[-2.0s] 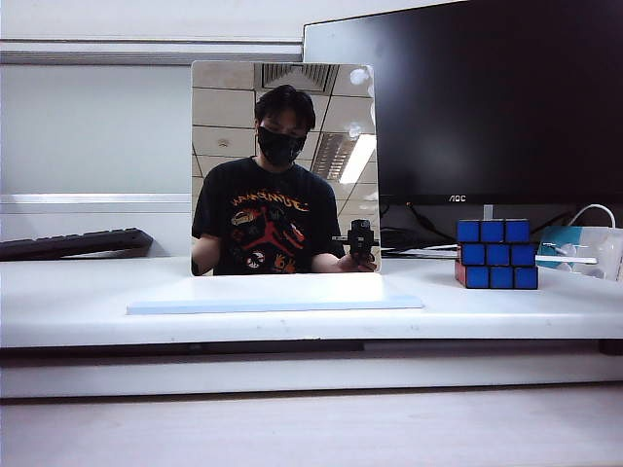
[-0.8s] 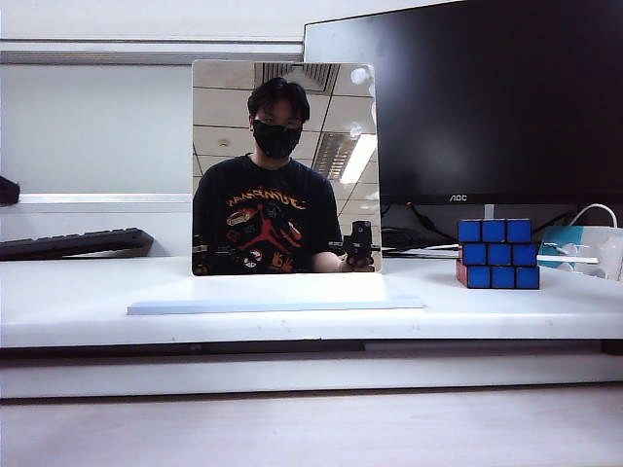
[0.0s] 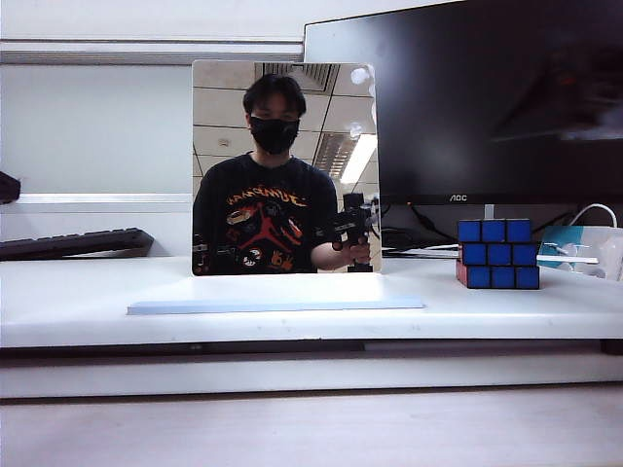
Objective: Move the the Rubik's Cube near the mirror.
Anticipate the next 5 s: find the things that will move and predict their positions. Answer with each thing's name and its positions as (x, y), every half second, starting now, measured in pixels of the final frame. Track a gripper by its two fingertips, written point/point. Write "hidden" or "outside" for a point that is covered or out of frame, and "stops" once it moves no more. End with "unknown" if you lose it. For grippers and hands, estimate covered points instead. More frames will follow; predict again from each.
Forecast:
Rubik's Cube: (497, 254) (497, 254) (496, 253) (490, 251) (368, 227) (302, 234) (284, 232) (296, 242) (291, 253) stops
robot's right gripper: (491, 126)/(559, 134) (453, 179)/(522, 184) (438, 222)/(521, 243) (447, 262)/(511, 273) (343, 224)/(394, 251) (259, 226)/(312, 249) (247, 237)/(307, 248) (250, 243)/(317, 253) (237, 173)/(315, 194) outside outside

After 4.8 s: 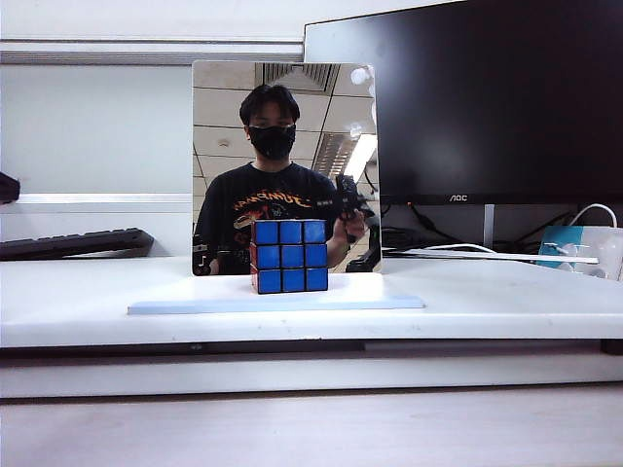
robot's left gripper: (22, 196)/(26, 194) (22, 196)/(25, 194) outside outside outside outside stops

